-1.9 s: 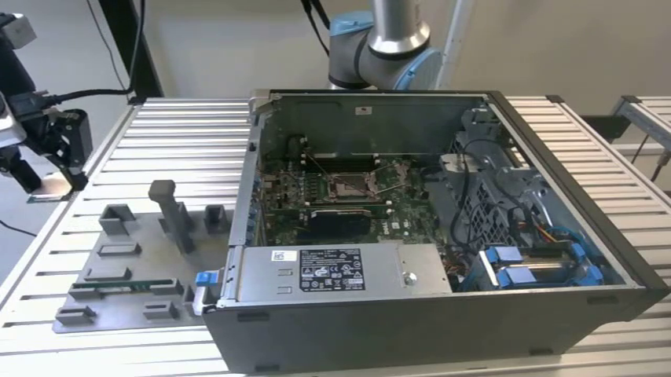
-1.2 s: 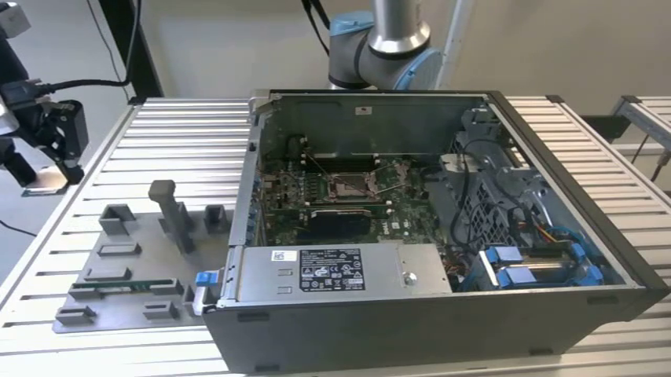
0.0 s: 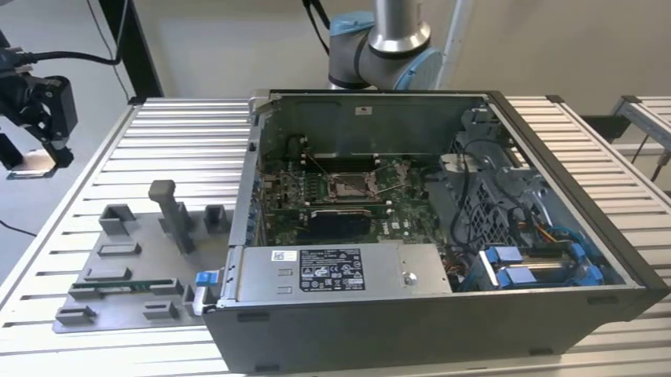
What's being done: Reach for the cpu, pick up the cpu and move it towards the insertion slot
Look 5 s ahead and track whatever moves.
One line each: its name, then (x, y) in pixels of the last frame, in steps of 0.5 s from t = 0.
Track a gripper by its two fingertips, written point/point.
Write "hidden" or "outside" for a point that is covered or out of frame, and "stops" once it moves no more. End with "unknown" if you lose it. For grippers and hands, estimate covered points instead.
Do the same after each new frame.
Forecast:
square CPU chip: (34, 164) (32, 163) (34, 162) (38, 161) (46, 161) (55, 161) (63, 160) (72, 160) (80, 160) (89, 160) (98, 160)
gripper: (41, 160)/(41, 160) (40, 158)/(40, 158) (40, 157)/(40, 157) (46, 157)/(46, 157) (55, 157)/(55, 157) (64, 157)/(64, 157) (73, 157)/(73, 157) (81, 157)/(81, 157) (90, 158)/(90, 158) (98, 158)/(98, 158) (108, 158)/(108, 158)

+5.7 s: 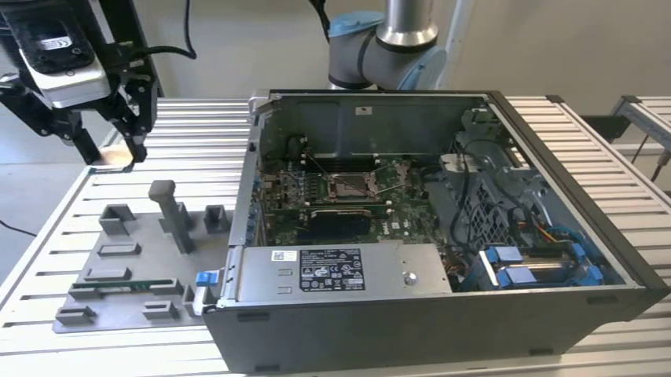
square CPU chip: (111, 159) (123, 158) (134, 158) (146, 157) (162, 157) (176, 157) (186, 157) (196, 156) (206, 156) (214, 155) (224, 155)
gripper: (121, 158)/(121, 158) (131, 158)/(131, 158) (145, 158)/(145, 158) (159, 158)/(159, 158) (173, 159)/(173, 159) (185, 159)/(185, 159) (194, 159)/(194, 159) (203, 159)/(203, 159) (212, 159)/(212, 159) (221, 159)/(221, 159) (229, 159)/(229, 159)

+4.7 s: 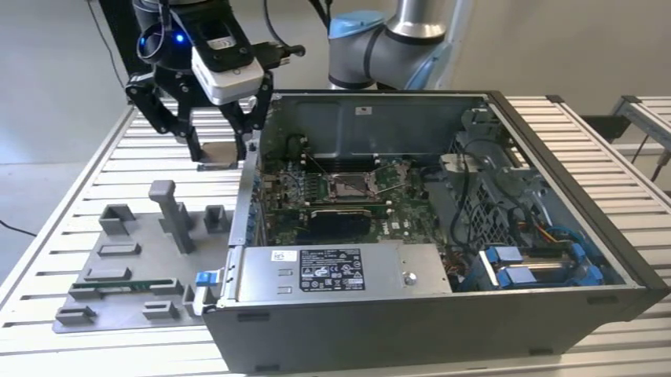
square CPU chip: (218, 155) (229, 155) (241, 155) (254, 154) (268, 154) (281, 153) (295, 153) (309, 153) (323, 153) (336, 152) (349, 152)
gripper: (224, 159)/(224, 159) (233, 159)/(233, 159) (247, 159)/(247, 159) (258, 160)/(258, 160) (271, 160)/(271, 160) (284, 160)/(284, 160) (297, 160)/(297, 160) (311, 160)/(311, 160) (324, 160)/(324, 160) (337, 160)/(337, 160) (348, 161)/(348, 161)

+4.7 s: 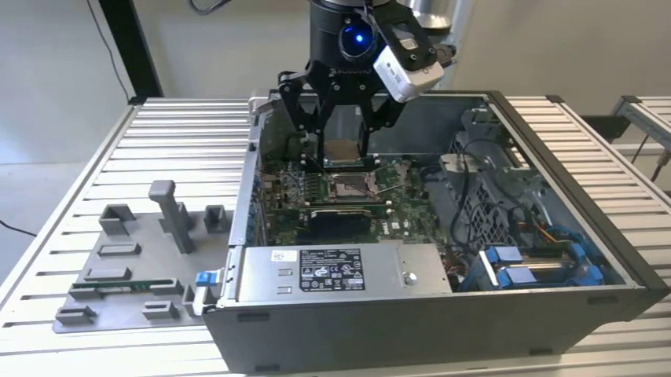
square CPU chip: (342, 152) (354, 152) (364, 152) (370, 152) (370, 152) (369, 151) (368, 150) stops
gripper: (342, 161)/(342, 161) (352, 161)/(352, 161) (364, 161)/(364, 161) (369, 161)/(369, 161) (369, 161)/(369, 161) (367, 161)/(367, 161) (366, 159)/(366, 159) stops

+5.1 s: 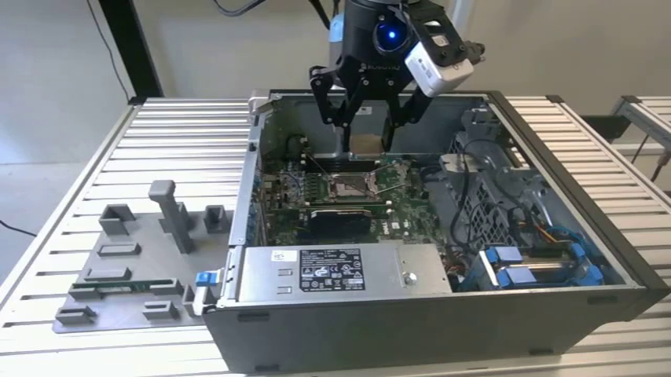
square CPU chip: (366, 147) (366, 146) (366, 145) (366, 145) (365, 143) (364, 141) (363, 140) (363, 137) (362, 135) (361, 131) (359, 126)
gripper: (365, 155)/(365, 155) (365, 155)/(365, 155) (365, 154)/(365, 154) (364, 154)/(364, 154) (364, 154)/(364, 154) (364, 152)/(364, 152) (362, 149)/(362, 149) (361, 146)/(361, 146) (360, 143)/(360, 143) (359, 140)/(359, 140) (358, 134)/(358, 134)

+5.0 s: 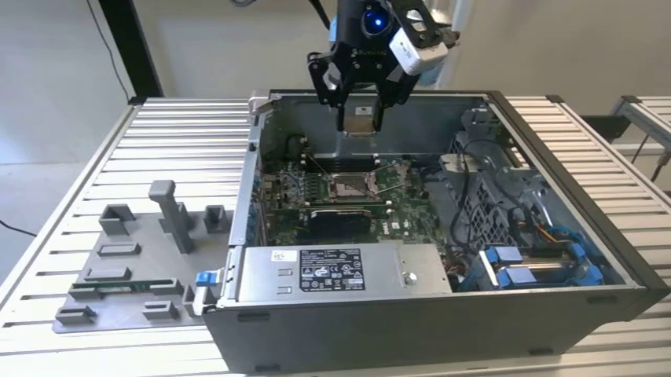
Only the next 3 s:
square CPU chip: (359, 126) (359, 122) (360, 119) (360, 116) stops
gripper: (358, 134)/(358, 134) (357, 129)/(357, 129) (358, 125)/(358, 125) (359, 122)/(359, 122) (360, 121)/(360, 121) stops

